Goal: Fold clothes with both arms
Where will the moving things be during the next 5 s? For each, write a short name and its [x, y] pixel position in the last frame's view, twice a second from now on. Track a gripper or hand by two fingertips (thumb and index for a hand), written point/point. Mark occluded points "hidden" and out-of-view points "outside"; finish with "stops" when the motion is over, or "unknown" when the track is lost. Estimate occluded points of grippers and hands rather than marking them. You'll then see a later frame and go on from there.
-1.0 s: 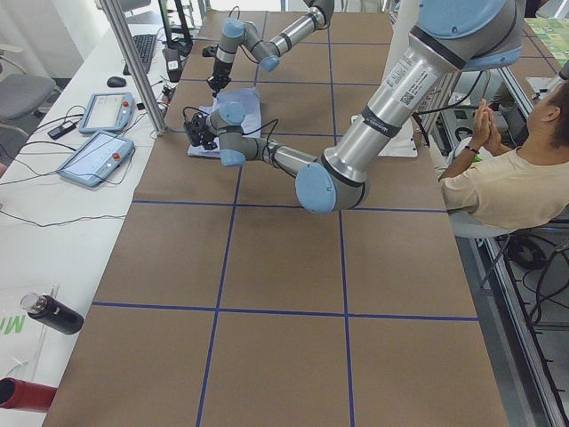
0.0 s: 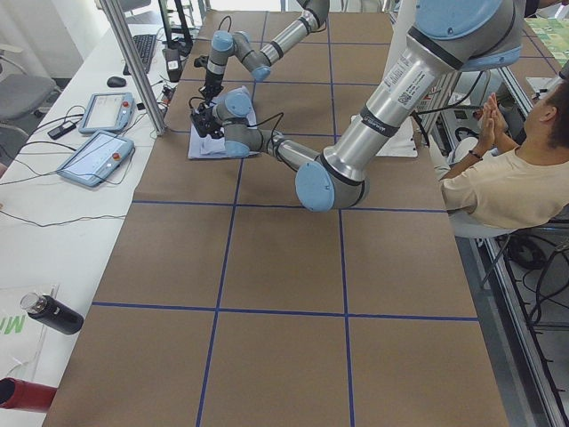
human hand on the left: [492, 110]/[490, 98] [484, 113]/[477, 102] [485, 112]/[479, 100] [487, 110]/[482, 98] [491, 109]/[486, 97] [493, 109]/[489, 96] outside outside outside outside outside
human hand on the right: [497, 109]/[493, 93] [489, 113]/[482, 102] [492, 111]/[483, 100] [496, 108]/[485, 96] [499, 107]/[490, 94] [501, 106]/[493, 93] outside outside outside outside outside
robot's left gripper: [207, 132]/[200, 119] [207, 133]/[200, 119] [207, 134]/[201, 120] [208, 136]/[201, 122] [215, 144]/[210, 130] [228, 172]/[227, 158] [220, 214]/[226, 200] [209, 253]/[220, 239] [212, 264]/[225, 244] [207, 266]/[224, 241] [208, 261]/[225, 236]
robot's right gripper: [208, 105]/[208, 105] [207, 106]/[208, 106] [202, 104]/[209, 101] [205, 89]/[220, 85] [225, 75]/[238, 72] [236, 51]/[247, 49] [256, 35]/[261, 31] [273, 28]/[275, 23] [287, 26]/[287, 21] [285, 21]/[285, 16] [283, 19]/[282, 13]

